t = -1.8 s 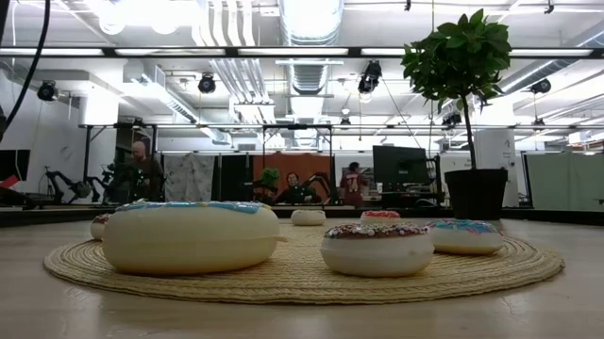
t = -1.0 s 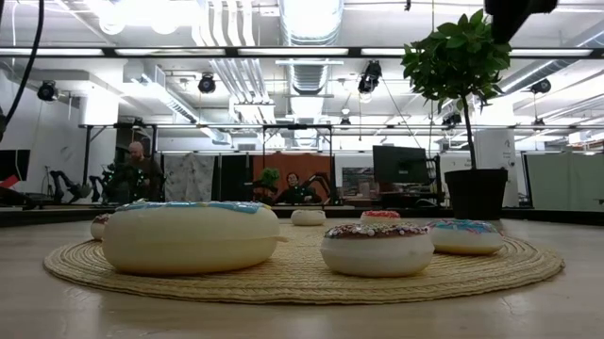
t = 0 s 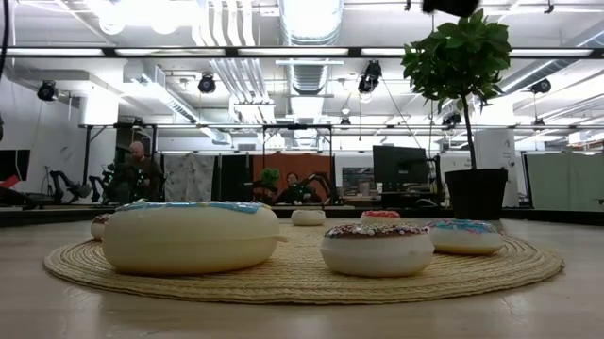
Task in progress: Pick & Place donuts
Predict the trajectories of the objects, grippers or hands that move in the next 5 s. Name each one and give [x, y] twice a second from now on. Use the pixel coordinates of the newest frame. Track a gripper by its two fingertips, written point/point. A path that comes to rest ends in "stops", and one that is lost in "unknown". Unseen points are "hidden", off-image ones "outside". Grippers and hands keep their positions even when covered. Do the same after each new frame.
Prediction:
robot's right gripper: [427, 13]/[427, 13] outside outside outside [245, 88]/[247, 90] [229, 120]/[262, 144] [226, 169]/[274, 190] [222, 180]/[269, 200] [218, 202]/[265, 220] [232, 226]/[278, 240] [240, 231]/[270, 240]

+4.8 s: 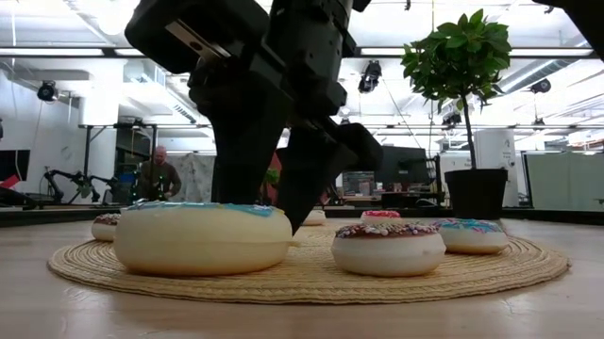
large donut with blue icing: [203, 239] [193, 216] [184, 193] [312, 102] [467, 17] hidden hidden [598, 8] hidden hidden hidden
robot's right gripper: [237, 230]/[278, 242] [236, 220]/[253, 226] [222, 183]/[236, 190] [329, 107]/[335, 115] [464, 20]/[460, 33] outside outside outside outside outside outside

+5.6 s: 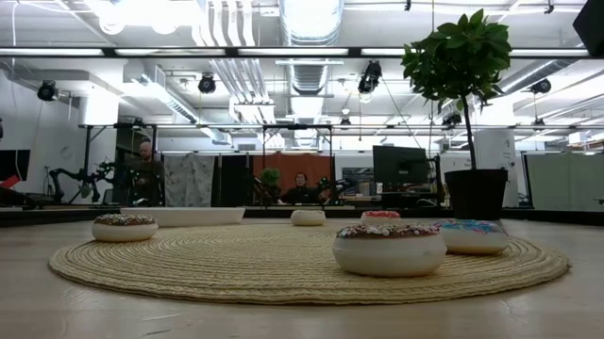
robot's right gripper: outside outside outside outside outside outside/[591, 26] outside/[548, 33] [480, 26]/[486, 55] [482, 86]/[487, 109] [472, 138]/[473, 153] [459, 176]/[458, 188]

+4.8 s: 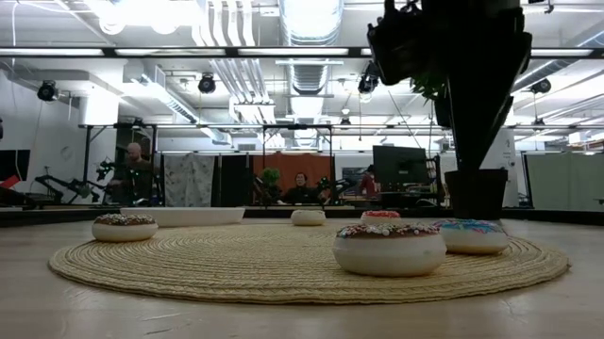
chocolate donut with sprinkles: [389, 250] [389, 250] [407, 250] stops
robot's right gripper: [468, 163]/[467, 175] [462, 214]/[461, 220] [477, 233]/[475, 235] [464, 191]/[464, 198] [469, 197]/[468, 203] [466, 208]/[466, 213] [468, 214]/[468, 218] [472, 222]/[471, 225] [472, 231]/[471, 234] stops

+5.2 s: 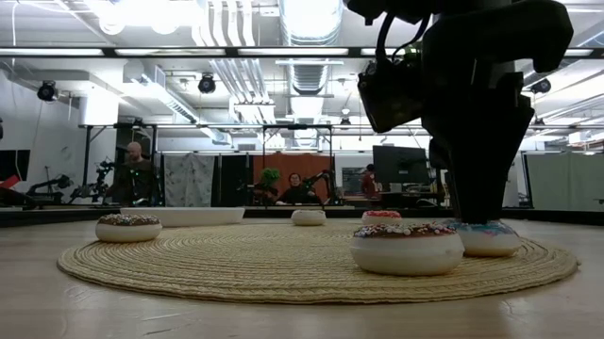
small blue donut with sprinkles: [479, 238] [416, 204] [353, 170] [296, 143] [265, 141] [235, 138] [231, 161] [226, 184] [225, 195] [226, 198] hidden
robot's right gripper: [473, 233]/[472, 235] [452, 209]/[451, 211] [356, 158]/[358, 161] [301, 139]/[304, 142] [283, 133]/[286, 135] [241, 136]/[243, 138] [213, 170]/[216, 172] [228, 188]/[230, 189] [231, 190]/[233, 191] [231, 195]/[238, 198] [229, 193]/[240, 197]

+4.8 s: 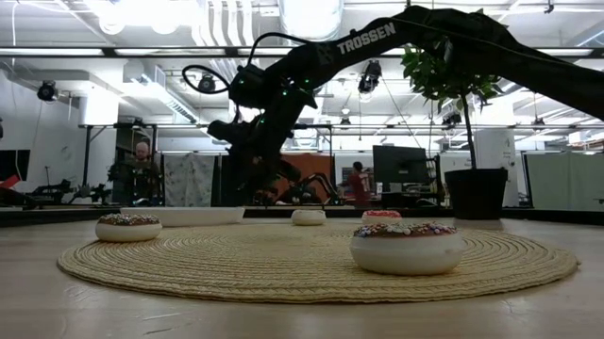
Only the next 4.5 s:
robot's right gripper: [228, 194]/[238, 198] [247, 178]/[256, 183] [287, 164]/[293, 169] [299, 146]/[303, 150] [314, 129]/[316, 134] [334, 121]/[339, 127] [386, 145]/[390, 150] [388, 167]/[393, 171] [381, 194]/[386, 197] [379, 204]/[385, 206]

